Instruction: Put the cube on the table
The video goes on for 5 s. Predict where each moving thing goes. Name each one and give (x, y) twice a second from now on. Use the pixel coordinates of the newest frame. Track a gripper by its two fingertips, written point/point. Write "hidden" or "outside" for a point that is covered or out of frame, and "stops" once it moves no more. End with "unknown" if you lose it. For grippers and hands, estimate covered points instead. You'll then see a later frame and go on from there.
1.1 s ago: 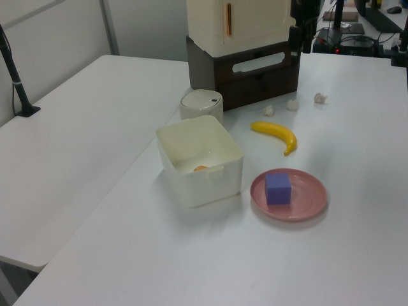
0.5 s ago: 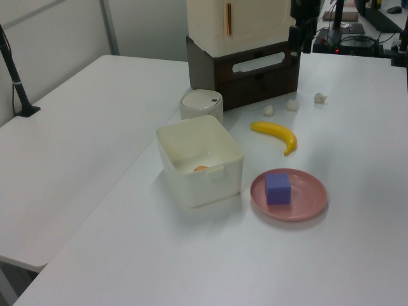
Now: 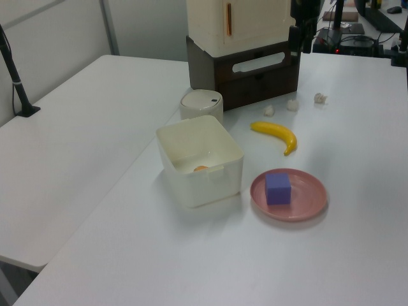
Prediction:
purple cube: (278, 189) (278, 189) (278, 189) (278, 189) (278, 189) (278, 189) (278, 189) (277, 188) (276, 181) (276, 173) (276, 166)
pink plate: (289, 194) (289, 194) (289, 194) (289, 194) (289, 194) (289, 194) (289, 194) (289, 194) (288, 192) (287, 187) (286, 184)
gripper: (307, 54)/(295, 64) (307, 54)/(295, 64) (306, 56)/(295, 67) (305, 67)/(296, 78) (295, 101)/(291, 115) (283, 138)/(284, 155) (275, 169)/(279, 189) (271, 180)/(275, 201) (271, 177)/(275, 198) (270, 167)/(273, 185) (271, 140)/(271, 154)

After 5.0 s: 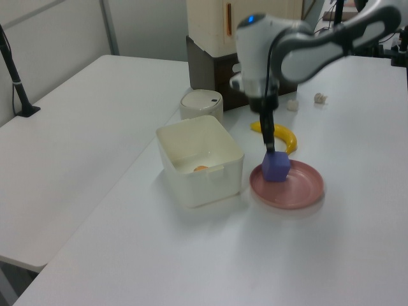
purple cube: (276, 166) (276, 166) (276, 166) (275, 170) (273, 166) (266, 155) (251, 135) (240, 128) stops
gripper: (271, 138)/(271, 153) (274, 109)/(274, 122) (272, 129)/(276, 145) (275, 157)/(282, 174) (277, 164)/(282, 174) (271, 144)/(274, 154) (269, 110)/(268, 125) (274, 89)/(269, 103) (280, 70)/(269, 83) (286, 68)/(275, 81) (294, 60)/(283, 72)

